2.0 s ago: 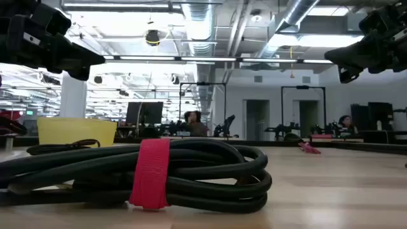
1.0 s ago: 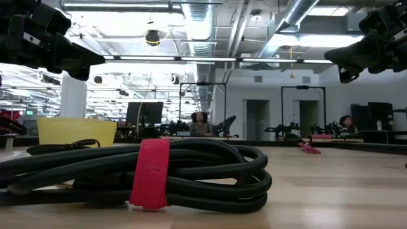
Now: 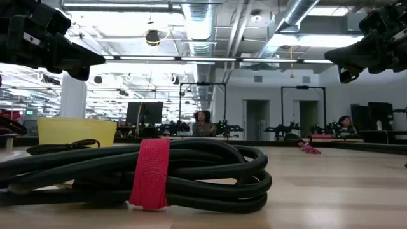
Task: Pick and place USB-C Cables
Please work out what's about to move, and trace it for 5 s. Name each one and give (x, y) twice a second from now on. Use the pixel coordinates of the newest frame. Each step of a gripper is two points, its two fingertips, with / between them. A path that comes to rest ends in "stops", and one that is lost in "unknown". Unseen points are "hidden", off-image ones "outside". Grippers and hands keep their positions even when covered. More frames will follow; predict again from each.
robot's left gripper: (103, 60)/(103, 60) (104, 60)/(104, 60) (109, 36)/(109, 36) (111, 37)/(111, 37) (113, 52)/(113, 52) (114, 68)/(114, 68) (114, 67)/(114, 66) (113, 69)/(113, 68) (110, 89)/(110, 86) (113, 91)/(113, 86) (117, 94)/(117, 90)
robot's right gripper: (326, 60)/(324, 61) (326, 60)/(324, 61) (326, 60)/(324, 61) (321, 45)/(320, 47) (312, 67)/(312, 69) (307, 69)/(307, 70) (307, 51)/(307, 52) (315, 31)/(313, 35) (315, 40)/(311, 48) (313, 36)/(309, 48) (309, 71)/(310, 79)

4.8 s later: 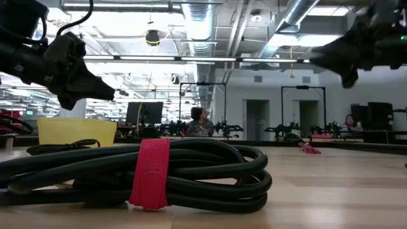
pink coiled cable: (309, 148) (309, 148) (309, 148) (309, 148) (307, 148) (288, 141) (241, 76) (191, 32) (142, 13) (122, 23) (119, 36)
robot's left gripper: (114, 96)/(115, 92) (121, 77)/(121, 74) (110, 43)/(111, 40) (103, 45)/(104, 42) (103, 53)/(104, 51) (102, 55)/(104, 51) (104, 55)/(106, 49) (104, 30)/(101, 18) (105, 26)/(97, 10) (110, 20)/(102, 4) (109, 14)/(108, 13)
robot's right gripper: (310, 54)/(308, 64) (309, 82)/(313, 88) (314, 108)/(320, 113) (313, 131)/(324, 133) (308, 155)/(323, 155) (308, 150)/(309, 150) (246, 79)/(246, 80) (197, 35)/(198, 35) (144, 19)/(145, 20) (127, 31)/(127, 32) (127, 38)/(128, 39)

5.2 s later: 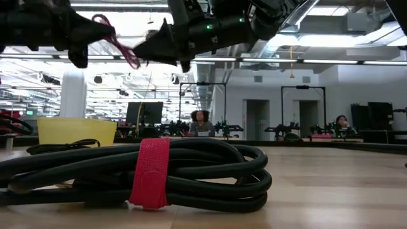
pink coiled cable: (117, 41) (111, 57) (100, 80) (91, 106) (81, 125) hidden hidden hidden hidden hidden hidden
robot's left gripper: (115, 33)/(115, 33) (112, 50)/(112, 50) (105, 71)/(105, 71) (93, 105)/(94, 106) (81, 126)/(81, 126) (82, 125)/(88, 128) (84, 115)/(92, 120) (123, 71)/(132, 70) (135, 58)/(140, 52) (141, 48)/(143, 42) (142, 56)/(145, 52)
robot's right gripper: (135, 50)/(138, 55) (183, 50)/(189, 55) (202, 68)/(207, 73) (203, 70)/(208, 75) (204, 72)/(208, 77) (205, 73)/(209, 78) (204, 73)/(209, 77) (199, 58)/(204, 63) (233, 47)/(237, 54) (238, 68)/(244, 75) (230, 112)/(238, 118)

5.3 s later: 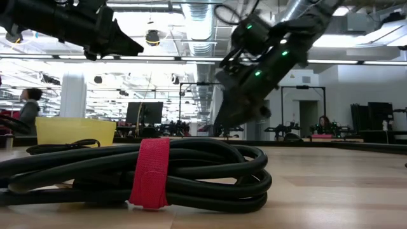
small teal cable: hidden hidden hidden hidden (116, 92) (100, 108) (98, 108) (98, 104) (99, 99) hidden hidden
robot's left gripper: (138, 52)/(143, 49) (131, 49)/(135, 46) (127, 46)/(132, 42) (117, 34)/(122, 30) (106, 28)/(111, 24) (105, 33)/(111, 29) (105, 32)/(111, 29) (105, 32)/(111, 29) (105, 33)/(111, 29) (105, 33)/(111, 29) (105, 36)/(110, 33)
robot's right gripper: (213, 127)/(223, 131) (201, 156)/(211, 157) (195, 152)/(197, 152) (160, 127)/(163, 128) (116, 92)/(118, 94) (97, 100)/(99, 102) (100, 100)/(101, 103) (103, 95)/(106, 99) (98, 93)/(102, 99) (91, 82)/(99, 98) (90, 83)/(96, 94)

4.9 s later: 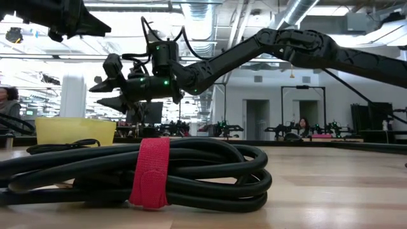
thin black USB cable: (64, 148) (64, 148) (64, 148) (64, 148) (64, 148) (64, 148) (64, 148) (64, 148) (60, 148) (55, 145) (52, 142)
robot's left gripper: (105, 34)/(110, 31) (105, 41)/(109, 36) (102, 40)/(104, 34) (99, 44)/(101, 37) (98, 49)/(100, 43) (100, 56)/(103, 50) (106, 48)/(109, 42) (107, 47)/(111, 43) (107, 47)/(111, 44) stops
robot's right gripper: (89, 87)/(96, 99) (94, 54)/(98, 59) (113, 41)/(115, 42) (106, 51)/(107, 52) (166, 43)/(166, 44) (198, 50)/(198, 52) (159, 61)/(161, 70) (98, 100)/(107, 107) (83, 123)/(91, 125) (84, 154)/(90, 154) (86, 138)/(86, 139)

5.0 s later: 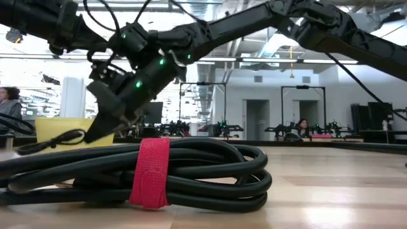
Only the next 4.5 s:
thin black USB cable: (52, 142) (96, 124) (135, 91) (142, 72) (149, 73) (153, 83) (139, 121) (132, 134) (132, 109) (133, 88)
robot's left gripper: (106, 50)/(110, 46) (106, 57)/(109, 52) (119, 70)/(121, 64) (141, 75)/(139, 68) (148, 70)/(143, 63) (152, 72)/(151, 68) (151, 71)/(152, 70) (143, 63)/(144, 58) (139, 71)/(138, 67) (139, 65)/(134, 55)
robot's right gripper: (86, 138)/(86, 139) (120, 116)/(120, 116) (152, 78)/(152, 78) (156, 52)/(156, 52) (157, 52)/(157, 52) (156, 46)/(156, 46) (163, 82)/(165, 82) (142, 150)/(152, 150) (156, 138)/(157, 138) (160, 94)/(160, 93)

